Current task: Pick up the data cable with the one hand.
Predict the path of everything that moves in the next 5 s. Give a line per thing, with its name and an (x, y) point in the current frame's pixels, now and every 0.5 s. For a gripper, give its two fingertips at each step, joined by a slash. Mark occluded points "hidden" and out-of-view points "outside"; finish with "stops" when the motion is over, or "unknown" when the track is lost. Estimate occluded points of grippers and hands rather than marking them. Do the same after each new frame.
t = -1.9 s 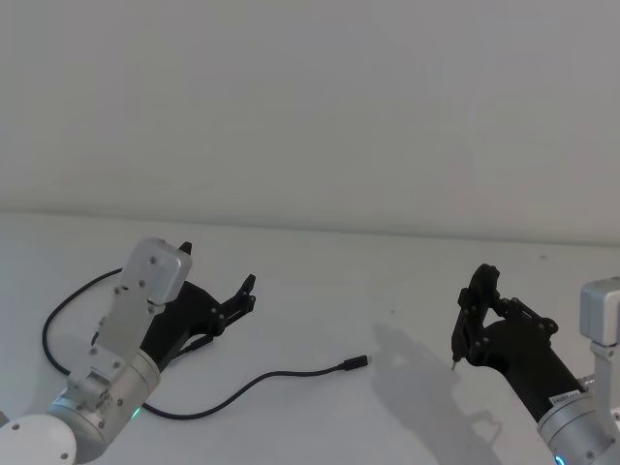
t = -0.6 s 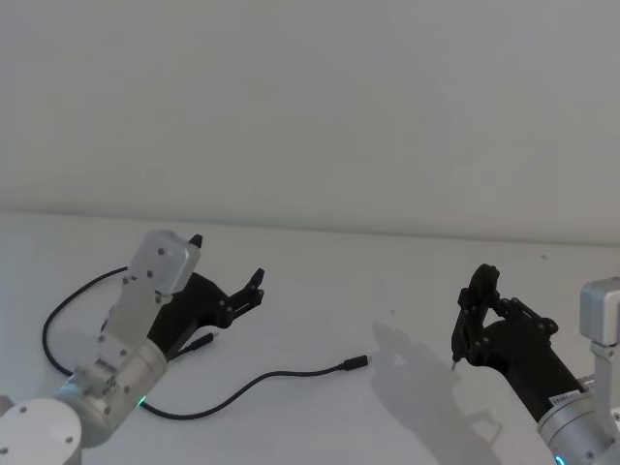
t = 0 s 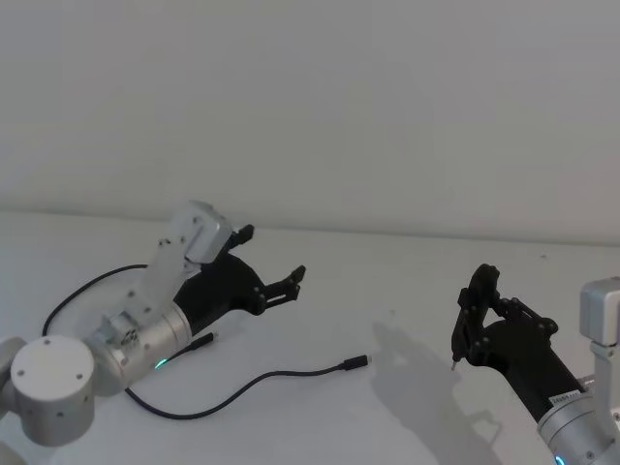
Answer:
robot's left gripper: (248, 219)/(297, 260) (267, 246)/(307, 288) (264, 281)/(298, 324) (274, 303)/(305, 349) (271, 326)/(298, 375) (271, 320)/(297, 370) (276, 332)/(302, 381) (274, 352)/(297, 402) (272, 356)/(291, 400) (271, 358)/(288, 397) (272, 361)/(287, 395)

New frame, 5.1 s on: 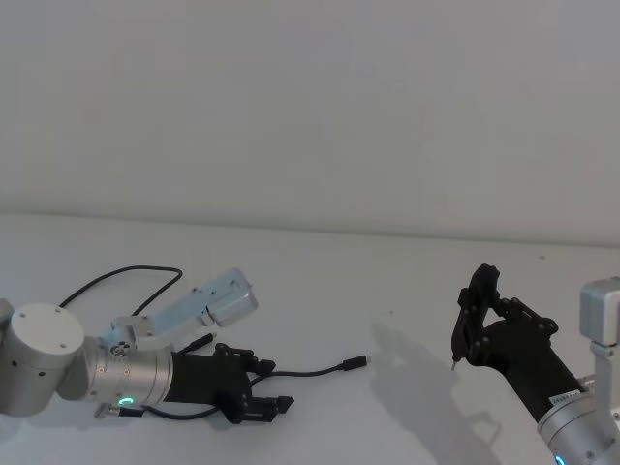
black screwdriver: (471, 314) (471, 314) (471, 314) (466, 309) (452, 306) (432, 305) (415, 305) (407, 309) (399, 314) (392, 316) (387, 317)
robot's left gripper: (272, 361)/(286, 395) (272, 364)/(285, 392) (273, 366)/(283, 389) (273, 369)/(281, 387) (274, 371)/(280, 385) (274, 373)/(278, 382) stops
robot's right gripper: (459, 288)/(478, 284) (459, 288)/(478, 284) (459, 288)/(478, 284) (459, 287)/(477, 283) (437, 275)/(455, 269) (415, 279)/(432, 273) (402, 280)/(419, 274) (393, 280)/(409, 273) (387, 291)/(403, 283) (380, 293)/(396, 286) (374, 294)/(390, 287)

